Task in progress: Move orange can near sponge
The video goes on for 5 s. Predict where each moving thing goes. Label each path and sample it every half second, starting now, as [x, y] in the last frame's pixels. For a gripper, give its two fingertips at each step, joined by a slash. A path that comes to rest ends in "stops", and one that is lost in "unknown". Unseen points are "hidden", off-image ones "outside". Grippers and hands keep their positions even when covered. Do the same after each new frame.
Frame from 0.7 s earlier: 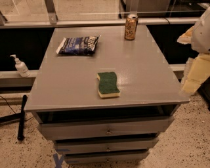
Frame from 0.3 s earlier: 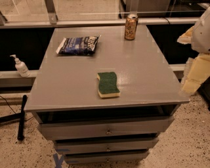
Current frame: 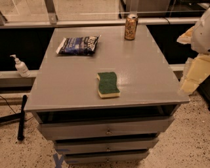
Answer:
robot gripper: [182, 94]/[178, 41] [170, 78]/[174, 35] [157, 63]/[169, 28] [146, 51]/[162, 23] [140, 48]/[158, 23] [133, 45]/[151, 23] [127, 43]/[144, 24] [125, 40]/[142, 23] [123, 37]/[139, 22] [125, 33]/[135, 23] [126, 30]/[132, 24]

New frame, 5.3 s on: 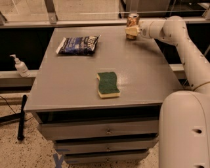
orange can: [133, 27] [135, 30] [137, 36] [138, 40] [138, 44] [137, 51] [134, 63] [129, 69] [127, 72] [127, 71] [125, 69]
robot gripper: [126, 31]/[132, 25] [129, 34]/[134, 27] [131, 41]/[136, 32] [131, 45]/[136, 36] [131, 50]/[136, 40] [130, 58]/[136, 46] [128, 71]/[133, 57] [123, 78]/[128, 63] [121, 80]/[127, 65] [121, 80]/[126, 65] [119, 80]/[125, 65]

